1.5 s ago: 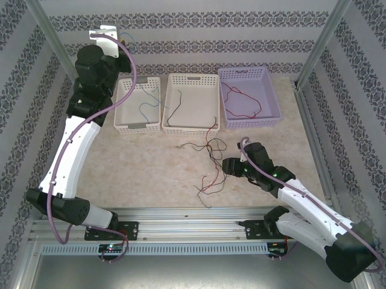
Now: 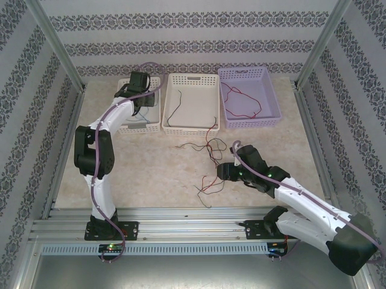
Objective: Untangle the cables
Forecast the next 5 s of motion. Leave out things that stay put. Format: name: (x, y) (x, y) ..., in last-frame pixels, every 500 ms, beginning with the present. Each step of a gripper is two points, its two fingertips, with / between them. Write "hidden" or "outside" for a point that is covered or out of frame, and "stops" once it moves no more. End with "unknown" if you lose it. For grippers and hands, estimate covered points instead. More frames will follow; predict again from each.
red cable: (211, 161) (211, 161) (211, 161) (206, 161) (198, 141) (195, 129) (195, 125) (197, 119) (198, 114) (200, 110) (202, 105)
black cable: (210, 163) (210, 163) (210, 163) (208, 163) (205, 159) (203, 154) (203, 153) (204, 153) stops
black cable: (211, 170) (211, 170) (211, 170) (210, 171) (208, 169) (207, 166) (206, 164) (204, 162) (204, 161) stops
robot's left gripper: (140, 97)/(149, 98) (135, 92)/(153, 90) (135, 116)/(155, 113) (136, 115)/(157, 112) (139, 115)/(159, 113) (152, 115)/(170, 114) (186, 118)/(191, 113) (196, 120)/(196, 112) (203, 134)/(208, 130) (204, 142)/(208, 144) (209, 149)/(217, 156)
robot's right gripper: (219, 170)/(229, 169) (219, 171)/(231, 171) (213, 177)/(221, 177) (212, 176)/(215, 176) (210, 152)/(210, 152) (212, 146)/(212, 146) (206, 140)/(206, 140) (206, 134)/(207, 134) (216, 129)/(216, 129) (215, 125)/(215, 125) (211, 127)/(211, 127)

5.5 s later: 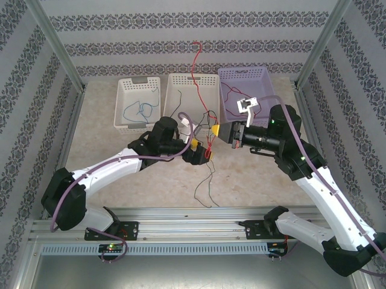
red cable: (204, 104) (198, 107) (217, 98) (216, 117) (228, 123) (249, 111) (253, 95) (249, 97) (247, 101) stops
black cable: (205, 151) (204, 152) (204, 152) (166, 133) (141, 133) (136, 138) (139, 138) (140, 138) (143, 139) (160, 143) (177, 151)
black cable: (204, 158) (203, 158) (203, 157) (167, 134) (145, 136) (138, 142) (141, 143) (142, 143) (145, 144) (160, 146) (178, 152)
robot's left gripper: (201, 144)/(212, 154) (207, 143)/(214, 150) (198, 149)/(198, 149) (148, 124)/(148, 124) (127, 116)/(127, 116) (121, 122)/(121, 122) (130, 125)/(130, 125) (131, 126)/(132, 126) (133, 126)/(134, 126) (155, 129)/(156, 129) (173, 132)/(174, 132)
robot's right gripper: (212, 129)/(212, 129) (207, 131)/(207, 131) (223, 124)/(223, 124) (236, 129)/(236, 129) (252, 134)/(252, 134) (265, 132)/(265, 132) (264, 110)/(264, 110) (258, 101)/(258, 101) (253, 97)/(259, 100) (223, 100)/(233, 103) (188, 151)/(196, 150)

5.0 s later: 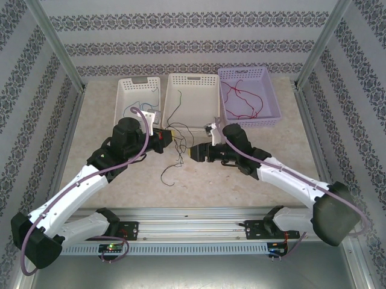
black cable: (177, 151) (177, 151) (180, 151) (185, 153) (194, 156) (186, 143) (178, 143) (178, 147) (198, 164) (211, 170) (215, 175)
black cable: (178, 152) (178, 152) (183, 151) (197, 148) (215, 146) (237, 139) (244, 139) (245, 146) (236, 152) (221, 154) (218, 155)
robot's left gripper: (173, 132)/(174, 132) (175, 134)/(175, 134) (176, 136)/(176, 137) (170, 143)/(177, 145) (166, 144)/(166, 144) (127, 128)/(127, 128) (92, 124)/(92, 124) (87, 125)/(87, 125) (137, 147)/(149, 148) (169, 158)/(187, 164) (189, 164)/(207, 173)
robot's right gripper: (188, 151)/(196, 150) (191, 146)/(198, 143) (192, 138)/(192, 138) (224, 123)/(224, 123) (241, 118)/(241, 118) (274, 116)/(274, 116) (291, 124)/(291, 124) (292, 130)/(292, 130) (262, 125)/(262, 125) (232, 123)/(232, 123) (225, 126)/(225, 126)

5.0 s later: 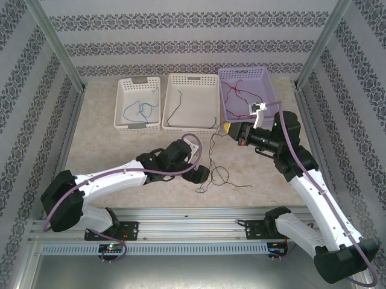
black cable: (215, 175) (216, 178) (216, 178) (215, 182) (200, 187) (147, 132) (146, 122) (155, 115) (171, 111) (186, 107) (196, 107)
black cable: (218, 155) (218, 155) (217, 156) (217, 154) (217, 151) (218, 142) (213, 152) (215, 155) (221, 155) (227, 155) (235, 140)
robot's left gripper: (189, 164)/(206, 173) (201, 168)/(215, 178) (206, 170)/(218, 177) (214, 171)/(215, 172) (192, 159)/(192, 159) (134, 117)/(134, 117) (124, 90)/(124, 90) (165, 48)/(165, 48) (182, 51)/(182, 51) (194, 77)/(194, 77) (188, 79)/(202, 80)
robot's right gripper: (225, 126)/(225, 126) (223, 127)/(223, 127) (222, 128)/(222, 128) (223, 128)/(223, 128) (243, 129)/(243, 129) (253, 137)/(253, 137) (254, 145)/(254, 145) (248, 146)/(248, 146) (246, 145)/(246, 145) (251, 137)/(251, 137) (262, 115)/(262, 115)

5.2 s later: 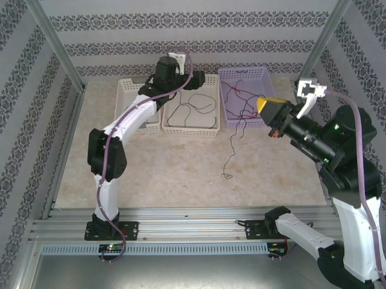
black cable: (239, 129) (220, 88) (195, 65) (191, 90) (189, 106) (192, 112) (192, 115) stops
robot's left gripper: (184, 73)/(201, 74) (155, 85)/(177, 87) (126, 113)/(150, 114) (123, 122)/(147, 123) (119, 122)/(144, 123) (120, 123)/(145, 125) (120, 123)/(145, 125) (115, 124)/(141, 125) stops
robot's right gripper: (258, 100)/(258, 100) (239, 40)/(239, 40) (213, 19)/(213, 19) (199, 47)/(199, 47) (198, 86)/(198, 86) (203, 93)/(206, 93) (197, 77)/(207, 76) (225, 80)/(251, 76) (253, 111)/(279, 112) (258, 118)/(283, 121) (258, 123)/(282, 125)

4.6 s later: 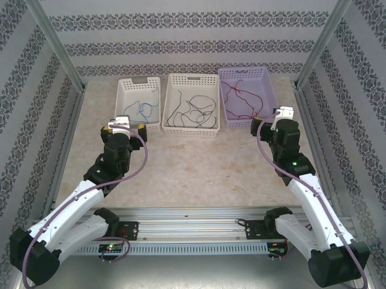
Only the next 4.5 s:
robot's left gripper: (113, 126)/(139, 125) (114, 127)/(139, 127) (115, 128)/(140, 128) (117, 129)/(142, 130) (120, 135)/(143, 136) (105, 138)/(128, 137) (108, 136)/(130, 134) stops
robot's right gripper: (258, 118)/(283, 121) (260, 124)/(283, 126) (256, 131)/(278, 132) (252, 134)/(273, 136) (252, 129)/(273, 131) (254, 132)/(275, 134) stops

